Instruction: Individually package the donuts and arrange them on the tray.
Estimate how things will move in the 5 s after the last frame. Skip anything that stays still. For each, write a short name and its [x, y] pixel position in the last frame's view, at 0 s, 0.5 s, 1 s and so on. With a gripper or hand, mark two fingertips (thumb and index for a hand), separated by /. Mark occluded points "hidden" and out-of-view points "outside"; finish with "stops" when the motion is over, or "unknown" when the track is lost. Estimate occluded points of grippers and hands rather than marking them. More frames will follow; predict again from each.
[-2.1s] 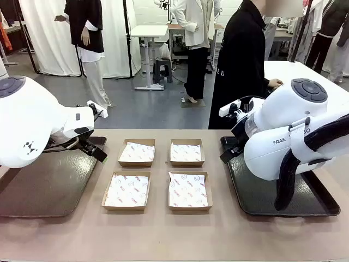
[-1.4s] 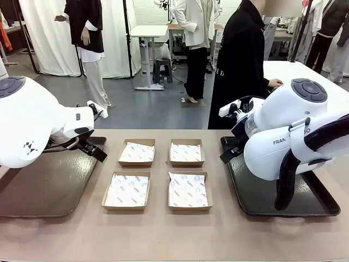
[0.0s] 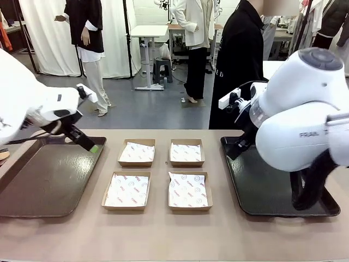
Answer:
small black serving tray: hidden hidden [286, 87] [286, 87] [283, 88] [267, 91] [233, 95] [194, 99] [178, 104] [170, 109] [164, 111]
dark purple donut with sprinkles: hidden hidden [279, 87] [276, 86] [268, 85] [250, 86] [218, 87] [179, 90] [169, 93] [162, 96] [151, 98]
yellow frosted donut: hidden hidden [300, 91] [299, 89] [291, 89] [269, 92] [229, 96] [181, 99] [163, 103] [154, 107] [148, 112]
red frosted donut: hidden hidden [294, 84] [294, 82] [294, 83] [282, 89] [249, 95] [206, 100] [190, 107] [182, 112] [179, 113]
brown chocolate donut: hidden hidden [274, 82] [272, 80] [271, 80] [262, 83] [235, 87] [201, 91] [192, 96] [187, 101] [178, 99]
hand on the left: outside outside [295, 97]/[293, 103] [291, 96]/[288, 101] [276, 94]/[271, 99] [247, 93]/[241, 98] [207, 93]/[202, 98] [161, 94]/[158, 99] [148, 95]/[144, 99] [140, 98]/[136, 100] [127, 103]/[122, 106]
hand on the right: outside [277, 86]/[282, 84] [274, 81]/[279, 81] [273, 76]/[278, 77] [279, 78]/[283, 78] [277, 83]/[281, 84] [253, 90]/[258, 92] [220, 99]/[226, 100] [210, 106]/[217, 109] [206, 113]/[213, 116] [203, 108]/[208, 110]
robot's left gripper: [94, 150]/[78, 137] [64, 156]/[51, 142] [68, 157]/[55, 144] [47, 136]/[49, 145] [14, 115]/[23, 139] [6, 125]/[10, 149] outside/[3, 150] stops
robot's right gripper: [249, 142]/[231, 158] [281, 141]/[262, 159] [275, 145]/[256, 159] [298, 141]/[297, 136] [322, 161]/[341, 137] [339, 164]/outside [344, 166]/outside stops

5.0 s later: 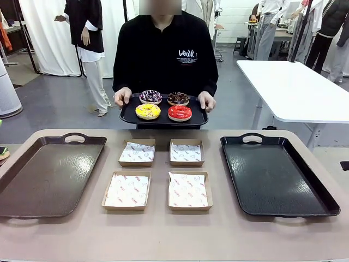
small black serving tray: [164, 111] [162, 112] [160, 113] [165, 110] [171, 107] [174, 104] stops
dark purple donut with sprinkles: [151, 98] [148, 99] [145, 100] [151, 98] [157, 96] [160, 94] stops
yellow frosted donut: [148, 112] [146, 113] [143, 114] [149, 111] [155, 108] [159, 105] stops
red frosted donut: [179, 113] [178, 114] [177, 115] [181, 111] [186, 108] [189, 106] stops
brown chocolate donut: [178, 99] [176, 100] [173, 101] [178, 99] [183, 97] [186, 95] stops
hand on the left: [127, 103]/[122, 106] [123, 105]/[119, 108] [120, 106]/[116, 110] [127, 104]/[122, 108] [133, 101]/[129, 106] [137, 100]/[133, 104] [140, 99]/[135, 103] stops
hand on the right: [203, 108]/[208, 110] [201, 108]/[207, 111] [199, 109]/[206, 111] [203, 107]/[210, 109] [208, 105]/[214, 107] [209, 103]/[216, 106] stops
robot's right gripper: [344, 166]/outside [344, 166]/outside [344, 166]/outside [344, 166]/outside [344, 166]/outside [325, 160]/[330, 133] [288, 161]/[267, 141] [261, 161]/[234, 151] [243, 159]/[217, 151] stops

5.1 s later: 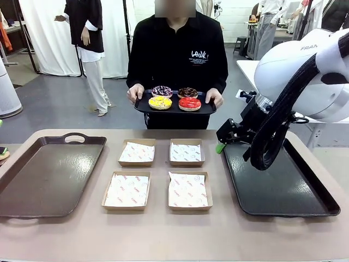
paper-lined cardboard box: [189, 191] [189, 191] [189, 191] [189, 191] [190, 191] [191, 191] [192, 186] [192, 159] [191, 133] [191, 125] [190, 117]
dark purple donut with sprinkles: [162, 92] [162, 92] [162, 92] [161, 92] [161, 92] [161, 92] [161, 92] [161, 91] [161, 91] [159, 88] [157, 86]
hand on the left: [140, 99]/[135, 103] [140, 99]/[134, 103] [140, 99]/[134, 103] [140, 99]/[134, 103] [140, 99]/[134, 103] [139, 99]/[134, 102] [139, 99]/[134, 102] [139, 98]/[133, 102] [139, 98]/[133, 102] [145, 94]/[147, 93] [152, 91]/[161, 85]
robot's right gripper: [243, 160]/[218, 152] [238, 171]/[209, 165] [232, 180]/[203, 177] [223, 189]/[199, 188] [219, 189]/[202, 189] [213, 192]/[211, 192] [210, 189]/[210, 189] [212, 175]/[212, 175] [213, 129]/[212, 129] [210, 110]/[210, 110] [209, 109]/[209, 109]

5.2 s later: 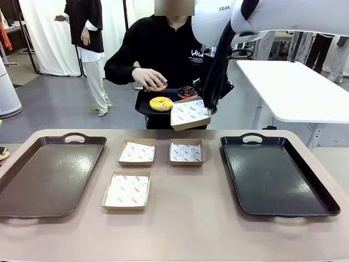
paper-lined cardboard box: [190, 114] [190, 114] [190, 114] [191, 115] [191, 116] [203, 113] [248, 125] [273, 147] [277, 163] stops
small black serving tray: [176, 102] [177, 104] [178, 106] [176, 105] [168, 105] [161, 106] [158, 106] [163, 105] [169, 104] [173, 103] [174, 102]
dark purple donut with sprinkles: [156, 85] [174, 93] [187, 108] [190, 113] [189, 113] [201, 111] [244, 125] [268, 147] [272, 163] stops
yellow frosted donut: [161, 104] [162, 106] [163, 107] [161, 107] [154, 106] [146, 106] [143, 106] [148, 105] [154, 104] [158, 103] [159, 102]
red frosted donut: [190, 104] [191, 105] [191, 106] [190, 105] [183, 105] [175, 106] [173, 106] [178, 105] [184, 104] [188, 103] [189, 103]
brown chocolate donut: [187, 93] [188, 94] [189, 94] [187, 94] [181, 95] [173, 96] [170, 96] [175, 95] [182, 94] [184, 93] [186, 92]
hand on the left: [154, 89]/[166, 82] [168, 98]/[183, 91] [181, 110]/[200, 106] [153, 97]/[166, 94] [134, 100]/[133, 101] [127, 102]/[120, 105] [124, 102]/[118, 106] [129, 101]/[122, 104] [135, 100]/[129, 102] [139, 98]/[133, 101] [141, 97]/[134, 100]
hand on the right: outside outside outside outside outside [196, 99]/[202, 101] [196, 101]/[201, 104] [201, 101]/[206, 104] [207, 100]/[211, 104] [210, 98]/[214, 103] [211, 97]/[215, 102]
robot's left gripper: outside/[4, 151] outside/[4, 151] outside/[4, 151] outside/[4, 151] outside/[4, 151] [3, 125]/[6, 148] [34, 121]/[20, 136] [80, 137]/[57, 140] [104, 142]/[79, 143] [121, 169]/[95, 168] [118, 179]/[92, 177]
robot's right gripper: [210, 109]/[209, 109] [210, 109]/[209, 109] [210, 109]/[209, 109] [210, 109]/[209, 109] [210, 109]/[209, 109] [217, 107]/[216, 107] [275, 112]/[274, 112] [303, 146]/[302, 146] [299, 156]/[299, 156] stops

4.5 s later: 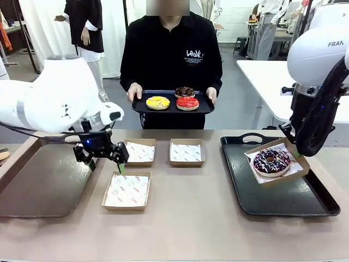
paper-lined cardboard box: [277, 163] [277, 163] [277, 163] [275, 166] [268, 177] [264, 181] [262, 185] [261, 185] [261, 187] [263, 190] [263, 190]
dark purple donut with sprinkles: [272, 162] [272, 162] [272, 162] [270, 166] [264, 176] [260, 180] [257, 184] [257, 184] [257, 186] [258, 190] [258, 190]
robot's left gripper: [121, 169]/[95, 168] [118, 179]/[92, 177] [118, 178]/[92, 176] [118, 181]/[91, 181] [119, 189]/[91, 191] [123, 196]/[96, 197] [125, 194]/[98, 195] [126, 194]/[99, 195] [127, 193]/[100, 195] [118, 194]/[112, 194] [117, 192]/[110, 192]
robot's right gripper: [299, 155]/[299, 155] [299, 155]/[299, 155] [299, 155]/[299, 155] [299, 161]/[299, 161] [289, 172]/[289, 172] [285, 178]/[285, 178] [282, 180]/[282, 180] [282, 182]/[281, 182] [282, 183]/[281, 183] [289, 182]/[274, 182] [293, 181]/[269, 180]

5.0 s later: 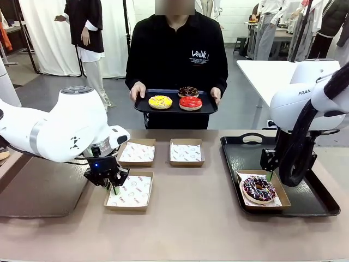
paper-lined cardboard box: [130, 191] [130, 191] [138, 168] [147, 145] [151, 136] [152, 133] [149, 136] [148, 137] stops
yellow frosted donut: [160, 102] [160, 102] [160, 102] [160, 102] [159, 100] [160, 100] [160, 95] [155, 113] [150, 137] stops
hand on the left: [142, 97]/[135, 100] [143, 97]/[135, 100] [142, 96]/[135, 100] [141, 95]/[135, 99] [148, 90]/[153, 86] [153, 100]/[168, 96] [153, 96]/[169, 92] [151, 112]/[167, 110] [149, 134]/[165, 138] [154, 120]/[166, 116] [139, 95]/[137, 102]
robot's left gripper: [117, 192]/[110, 192] [114, 192]/[113, 192] [119, 184]/[119, 184] [129, 148]/[129, 148] [133, 137]/[133, 137] [136, 133]/[135, 133] [130, 135]/[130, 135] stops
robot's right gripper: [293, 181]/[269, 180] [296, 179]/[267, 177] [322, 168]/[295, 156] outside outside outside stops

